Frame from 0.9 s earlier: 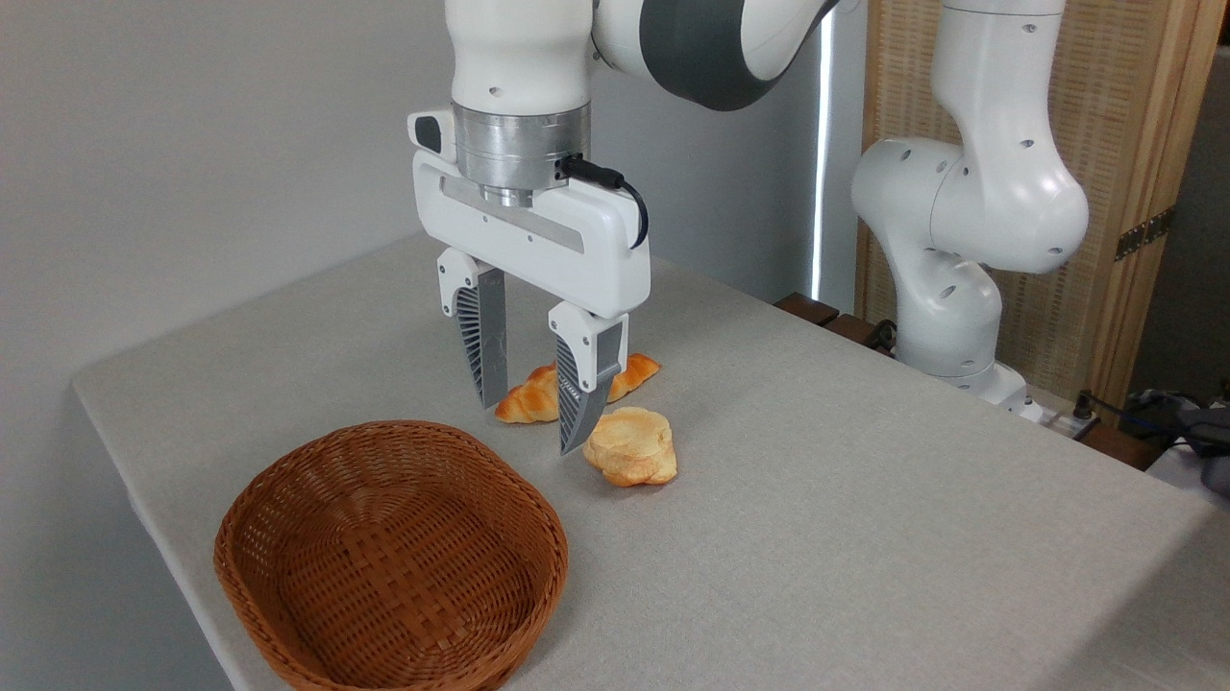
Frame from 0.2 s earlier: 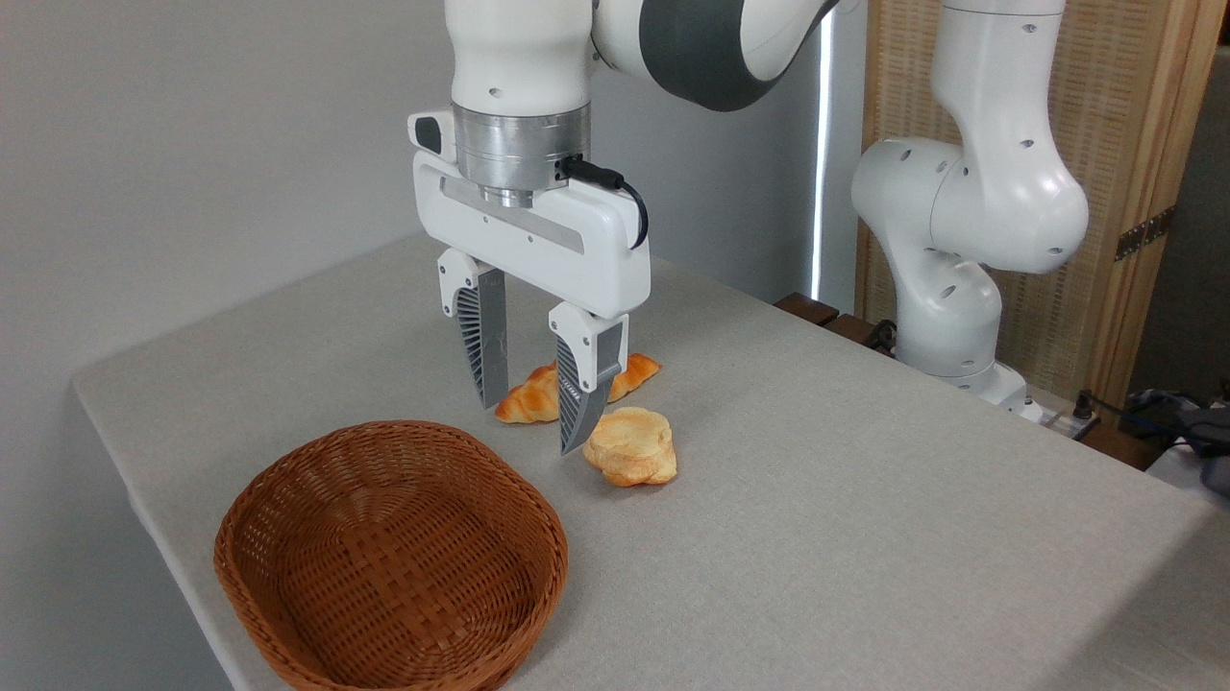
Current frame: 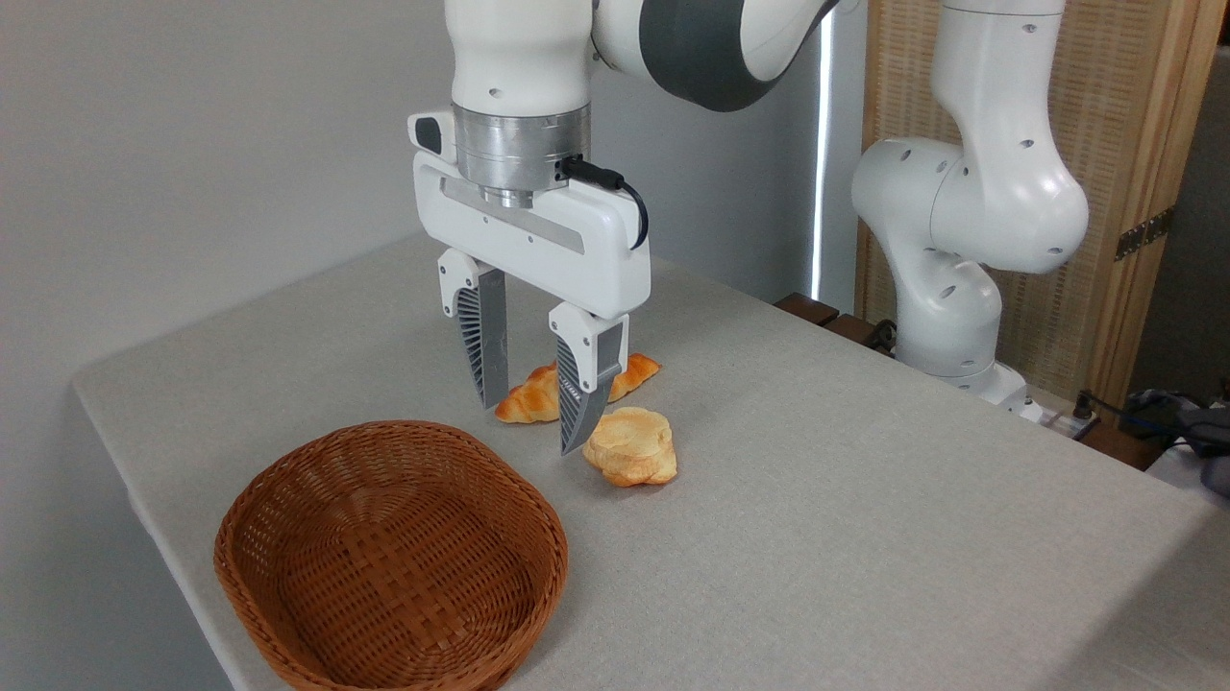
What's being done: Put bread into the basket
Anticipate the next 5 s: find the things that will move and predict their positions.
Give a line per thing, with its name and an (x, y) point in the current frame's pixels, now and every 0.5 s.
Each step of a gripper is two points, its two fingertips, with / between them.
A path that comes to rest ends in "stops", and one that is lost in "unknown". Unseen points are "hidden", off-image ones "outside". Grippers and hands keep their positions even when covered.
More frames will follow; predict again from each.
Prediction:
round golden bread roll: (630, 445) (630, 445) (630, 445) (630, 443) (625, 440) (623, 440) (623, 440) (625, 440) (624, 441) (614, 438) (570, 423)
white gripper with gray fingers: (488, 409)/(565, 455) (528, 411)/(600, 455) (566, 418)/(635, 458) (592, 428)/(657, 466) (590, 424)/(650, 463) (590, 428)/(648, 466) (592, 430)/(644, 466) (597, 433)/(639, 464) (604, 436)/(634, 459) (598, 434)/(618, 449) (553, 413)/(577, 432)

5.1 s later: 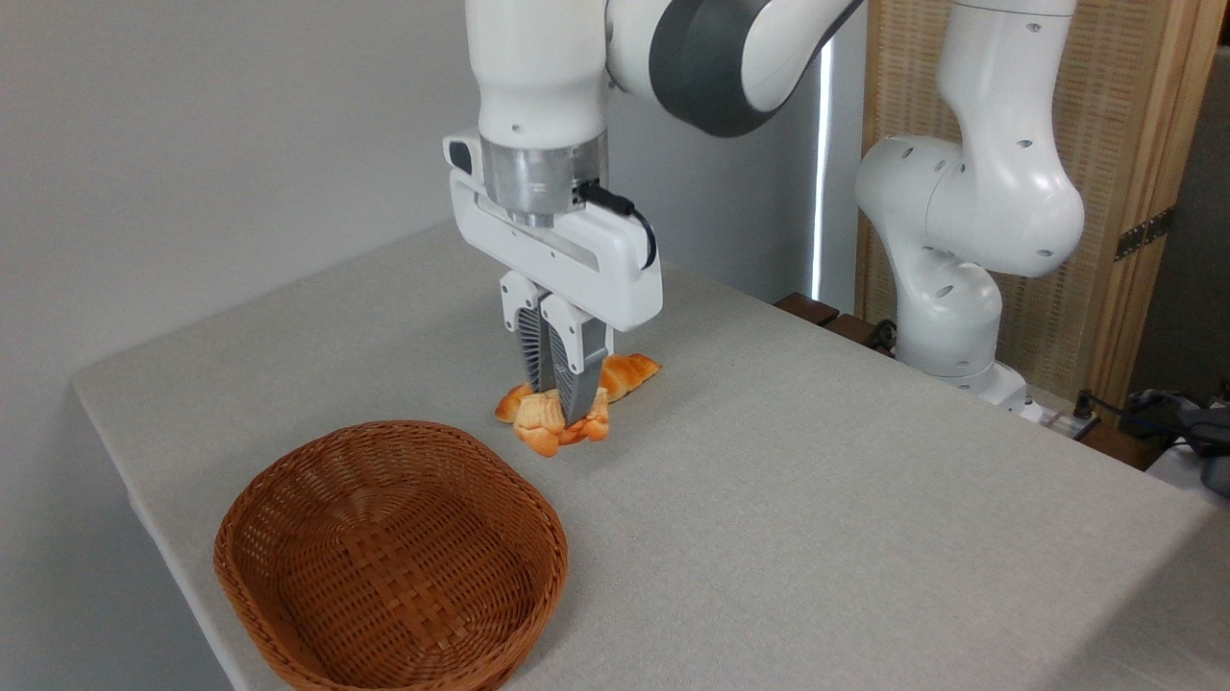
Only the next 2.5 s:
round golden bread roll: (561, 420) (485, 478) (457, 525) (455, 532) (459, 575) (463, 618)
white gripper with gray fingers: (544, 409)/(569, 428) (466, 463)/(497, 488) (432, 502)/(471, 535) (423, 495)/(475, 543) (433, 486)/(497, 538) (444, 476)/(519, 534)

